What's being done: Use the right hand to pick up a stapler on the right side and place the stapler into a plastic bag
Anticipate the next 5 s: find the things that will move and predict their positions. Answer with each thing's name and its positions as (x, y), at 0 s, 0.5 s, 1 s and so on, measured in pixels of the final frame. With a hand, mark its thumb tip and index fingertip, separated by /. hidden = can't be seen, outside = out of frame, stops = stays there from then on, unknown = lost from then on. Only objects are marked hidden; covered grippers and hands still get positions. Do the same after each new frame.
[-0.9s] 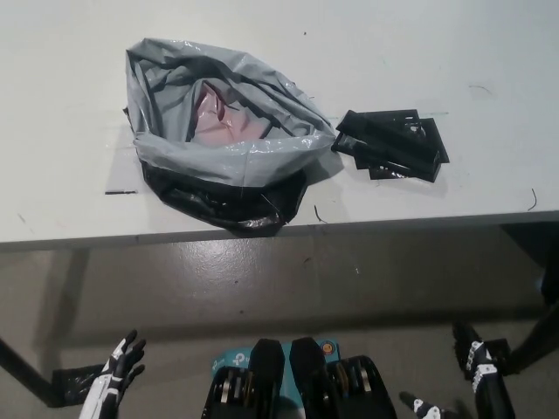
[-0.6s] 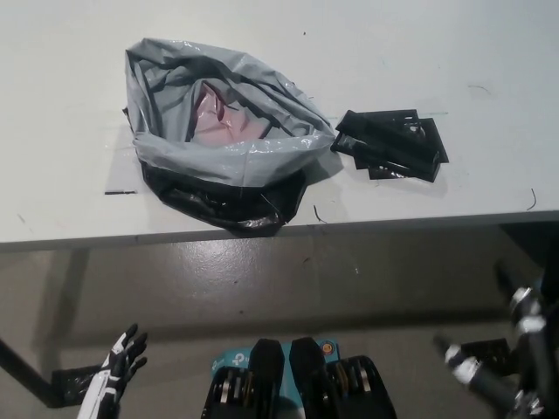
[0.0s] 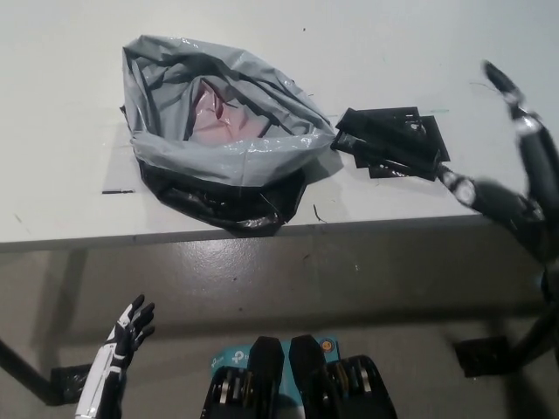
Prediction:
black stapler: (388, 144) (388, 144) (388, 144) (388, 144) (388, 144) (402, 134) (398, 105) (334, 23) (240, 71) (236, 117) (254, 133)
left hand: (130, 326)/(141, 296) (135, 322)/(148, 291) (137, 329)/(150, 298) (141, 330)/(153, 299) (143, 331)/(155, 300) (143, 331)/(155, 300) (143, 340)/(155, 309) (143, 346)/(155, 314) (147, 352)/(160, 321) (154, 354)/(165, 323) (158, 355)/(170, 324)
right hand: (437, 168)/(486, 63) (404, 166)/(422, 86) (391, 165)/(404, 101) (383, 168)/(396, 107) (381, 169)/(394, 111) (396, 153)/(411, 109) (393, 121)/(413, 93) (325, 31)/(357, 18) (239, 86)/(260, 52) (219, 126)/(224, 61) (221, 122)/(210, 32)

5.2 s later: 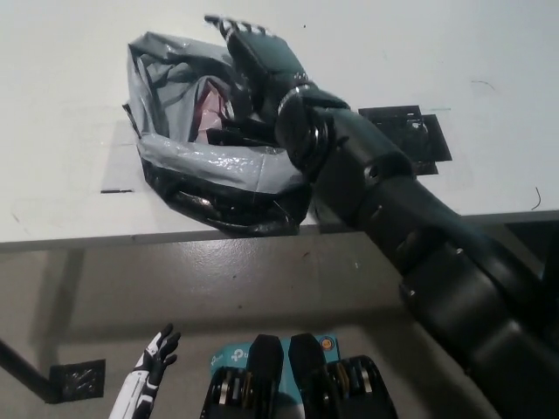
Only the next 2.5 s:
left hand: (159, 355)/(171, 325) (164, 341)/(176, 310) (168, 315)/(180, 285) (170, 273)/(183, 245) (160, 284)/(171, 254) (157, 326)/(167, 296)
right hand: (224, 113)/(206, 17) (243, 7)/(268, 1) (383, 113)/(414, 6) (419, 317)/(454, 207) (372, 355)/(416, 267) (369, 390)/(411, 302)

